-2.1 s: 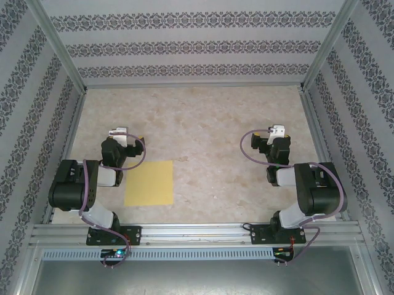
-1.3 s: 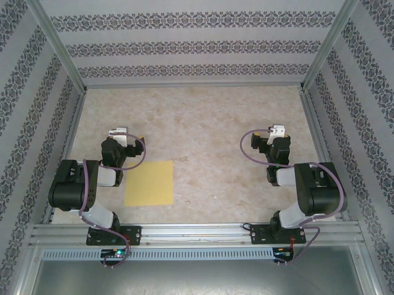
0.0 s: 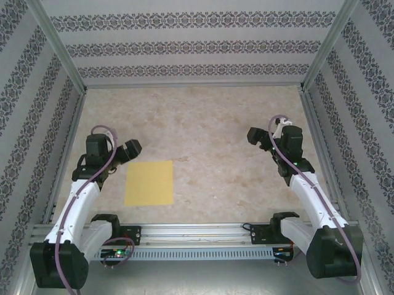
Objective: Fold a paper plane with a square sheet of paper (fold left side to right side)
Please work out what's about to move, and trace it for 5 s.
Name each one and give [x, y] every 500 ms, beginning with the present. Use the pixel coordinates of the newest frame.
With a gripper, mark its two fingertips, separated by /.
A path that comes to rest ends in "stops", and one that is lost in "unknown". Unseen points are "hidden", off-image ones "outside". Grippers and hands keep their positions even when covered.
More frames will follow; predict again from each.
yellow paper sheet: [149, 183] [149, 183] [154, 180] [178, 162] [184, 157] [184, 157] [184, 157] [184, 156] [186, 155] [187, 153] [188, 150]
robot's left gripper: [123, 152]/[138, 145] [149, 185]/[158, 180] [159, 182]/[165, 178] [182, 164]/[188, 162] [189, 156]/[194, 153] [172, 153]/[175, 152] [171, 162]/[173, 161] [171, 163]/[173, 162] [171, 163]/[174, 162] [172, 162]/[175, 161] [156, 141]/[164, 137]
robot's right gripper: [252, 130]/[271, 135] [237, 141]/[255, 145] [239, 142]/[258, 147] [241, 144]/[260, 149] [235, 143]/[253, 146] [201, 140]/[221, 138] [188, 143]/[205, 139] [187, 147]/[205, 143] [182, 152]/[197, 148] [183, 155]/[189, 154] [190, 143]/[193, 143]

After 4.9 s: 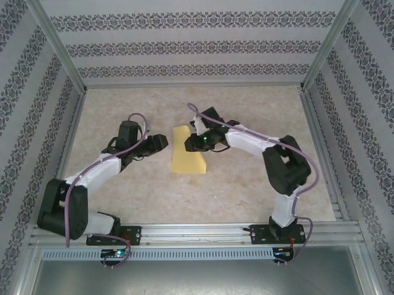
yellow paper sheet: [188, 152] [187, 144] [186, 136] [186, 133] [187, 144] [186, 153] [185, 157] [186, 157] [188, 157] [190, 156] [191, 156]
robot's left gripper: [161, 145]/[168, 142] [158, 128]/[167, 129] [169, 121]/[172, 127] [175, 130]/[175, 130] [176, 138]/[176, 138] [173, 156]/[173, 156] [170, 157]/[172, 156] [175, 155]/[179, 153] [184, 156]/[191, 153] [186, 158]/[192, 156] [188, 156]/[190, 155]
robot's right gripper: [187, 149]/[191, 149] [199, 131]/[201, 131] [190, 136]/[190, 135] [190, 128]/[191, 127] [204, 131]/[212, 131] [207, 143]/[212, 144] [204, 154]/[204, 154] [205, 159]/[205, 159] [204, 159]/[204, 159] [202, 159]/[202, 159] [200, 151]/[205, 153]

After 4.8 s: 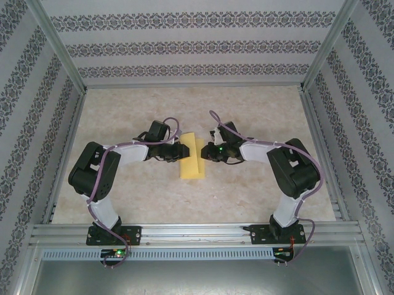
robot's left gripper: [187, 156]/[190, 155] [188, 156]/[190, 156] [188, 156]/[190, 156] [179, 153]/[187, 151] [182, 157]/[189, 155] stops
robot's right gripper: [201, 156]/[203, 157] [194, 149]/[200, 152] [194, 150]/[194, 150] [198, 154]/[198, 154] [199, 155]/[199, 155] [199, 154]/[203, 155] [215, 149]/[221, 152] [216, 151]/[222, 153] [215, 151]/[222, 153] [211, 153]/[217, 155] [199, 158]/[199, 158]

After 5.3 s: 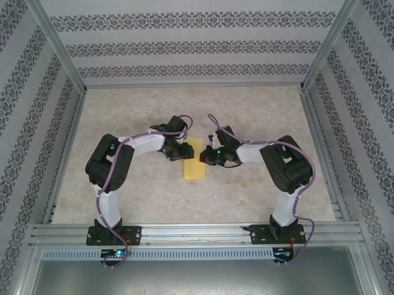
robot's left gripper: [182, 159]/[191, 158] [181, 154]/[191, 154] [192, 159]/[194, 159] [188, 164]/[190, 164] [177, 163]/[178, 162] [185, 162]/[186, 162] [186, 165]/[187, 165] [186, 165]/[187, 165] [186, 165]/[187, 165] [187, 165]/[187, 165] [185, 174]/[186, 174]
robot's right gripper: [200, 161]/[200, 161] [200, 161]/[200, 161] [201, 161]/[201, 161] [201, 161]/[201, 161] [201, 161]/[201, 161] [201, 161]/[201, 161] [201, 161]/[201, 161] [195, 154]/[195, 154] [189, 154]/[189, 154] stops

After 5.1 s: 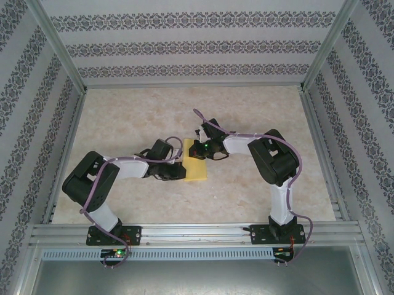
robot's left gripper: [185, 176]/[186, 176] [183, 182]/[184, 182] [187, 170]/[188, 170] [188, 172]/[188, 172] [188, 172]/[188, 172] [188, 172]/[189, 172] [189, 167]/[189, 167] [190, 163]/[190, 163] [188, 162]/[188, 162] [183, 151]/[183, 151] [180, 148]/[180, 148]
robot's right gripper: [191, 156]/[191, 156] [190, 156]/[190, 156] [190, 156]/[190, 156] [190, 155]/[190, 155] [195, 153]/[195, 153] [195, 171]/[195, 171] stops

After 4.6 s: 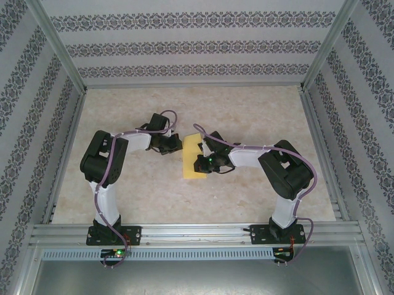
robot's left gripper: [181, 148]/[181, 148] [179, 147]/[180, 147] [188, 152]/[188, 151] [188, 147]/[188, 147] [186, 140]/[187, 140] [186, 135]/[186, 135] [180, 133]/[180, 133] [185, 152]/[186, 152] [185, 156]/[185, 156] stops
robot's right gripper: [197, 170]/[197, 170] [196, 170]/[196, 170] [196, 170]/[196, 170] [196, 170]/[196, 170] [195, 169]/[195, 169] [195, 168]/[195, 168] [195, 168]/[195, 168] [195, 168]/[195, 168] [195, 167]/[196, 167] [204, 164]/[208, 166] [203, 171]/[208, 173]

